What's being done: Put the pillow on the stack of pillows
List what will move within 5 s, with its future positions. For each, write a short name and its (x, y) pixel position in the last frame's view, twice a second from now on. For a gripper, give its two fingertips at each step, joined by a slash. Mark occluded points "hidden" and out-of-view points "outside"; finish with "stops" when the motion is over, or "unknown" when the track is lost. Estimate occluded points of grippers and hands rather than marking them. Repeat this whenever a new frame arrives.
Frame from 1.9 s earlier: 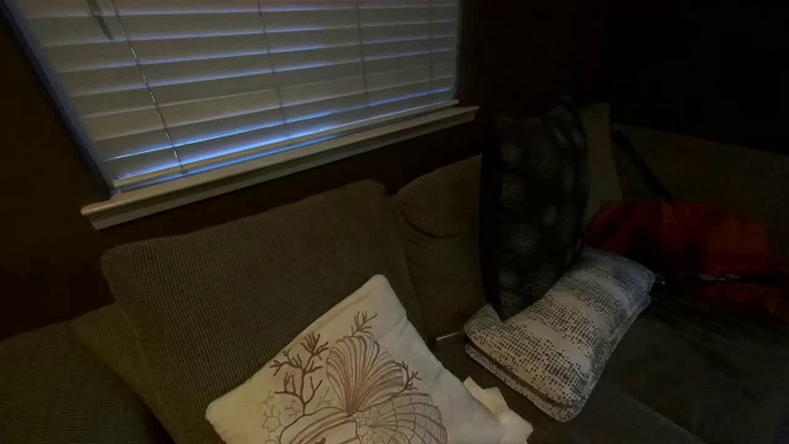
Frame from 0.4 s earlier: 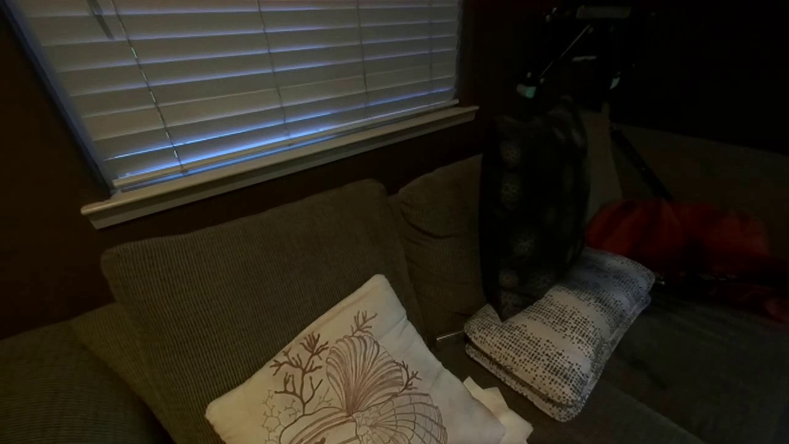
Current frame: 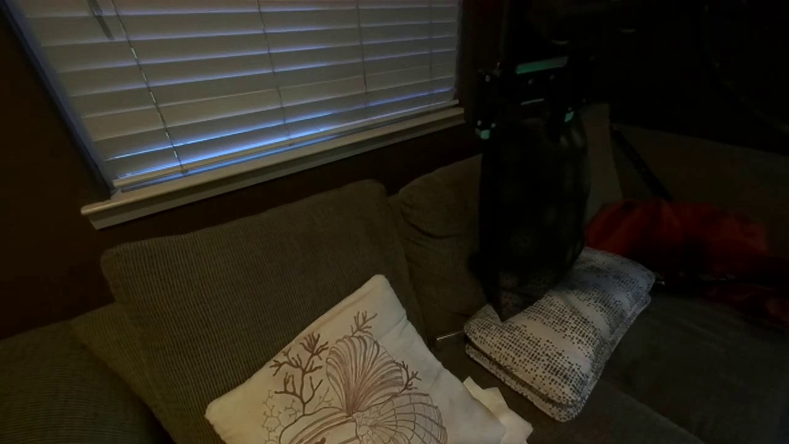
black robot gripper: (486, 143)/(567, 126) (458, 184)/(531, 161) (451, 189)/(523, 165) (442, 221)/(509, 195) (403, 244)/(464, 230) (380, 259)/(437, 246) (372, 279)/(426, 264) (367, 300)/(417, 284) (363, 311)/(405, 296) (360, 317)/(391, 305) (358, 322)/(378, 315)

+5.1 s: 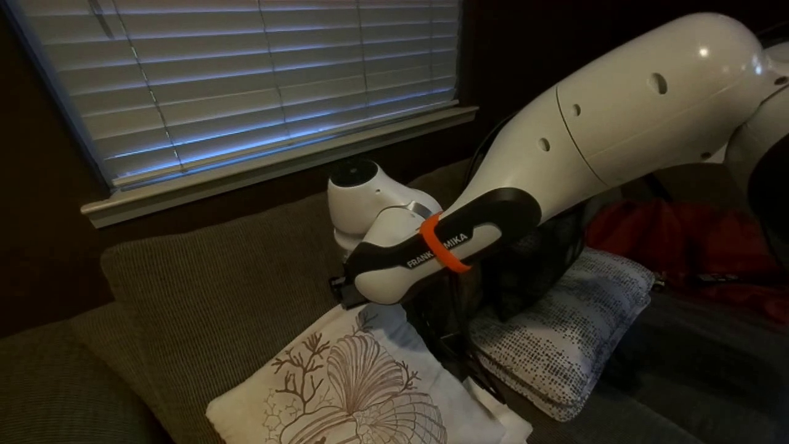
white seashell-print pillow: (355, 406) (354, 405) (351, 403) (345, 395) (347, 389) (367, 380) (397, 368) (442, 351) (465, 341) (487, 330) (509, 301)
black robot gripper: (357, 323)/(376, 316) (354, 308)/(366, 303) (352, 295)/(359, 291) (351, 281)/(359, 277) (361, 268)/(370, 263) (387, 254)/(396, 249) (419, 241)/(429, 233) (472, 212)/(482, 203) (497, 198)/(507, 189) (519, 184)/(530, 176) (535, 154)/(546, 145)

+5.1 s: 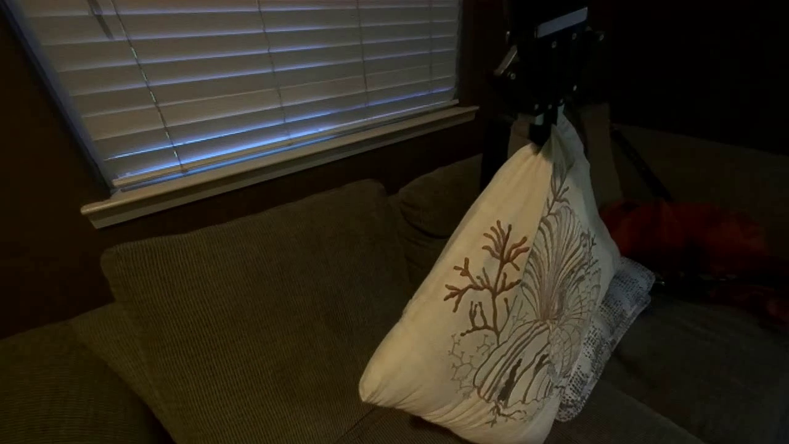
white seashell-print pillow: (515, 294) (544, 265) (570, 241) (572, 243) (575, 240) (581, 218) (580, 203) (576, 199) (573, 208) (577, 212) (581, 214)
black robot gripper: (539, 146)/(550, 137) (578, 107)/(589, 99) (613, 74)/(624, 67) (618, 76)/(629, 69) (622, 77)/(633, 70) (623, 72)/(633, 64) (619, 67)/(629, 60) (614, 71)/(624, 66) (612, 85)/(622, 80) (633, 97)/(642, 93) (638, 105)/(648, 102)

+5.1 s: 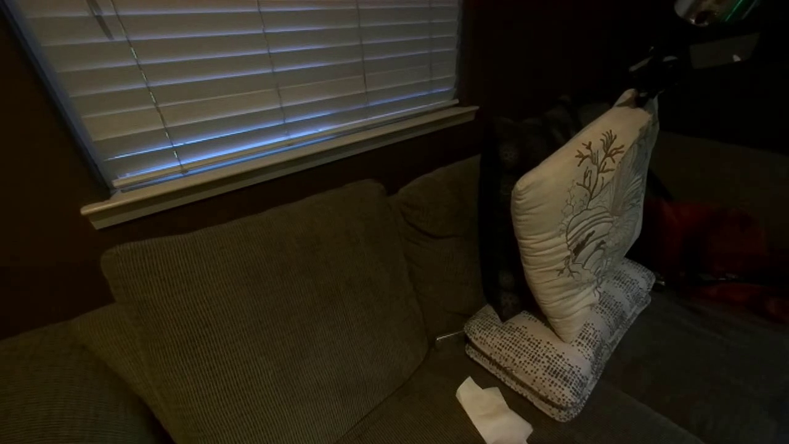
black robot gripper: (639, 106)/(648, 102) (621, 114)/(631, 111) (602, 127)/(611, 125) (604, 129)/(614, 127) (619, 127)/(629, 125) (614, 129)/(625, 127) (595, 125)/(622, 123) (581, 118)/(628, 116) (579, 103)/(643, 103) (587, 81)/(652, 88) (592, 70)/(657, 83)

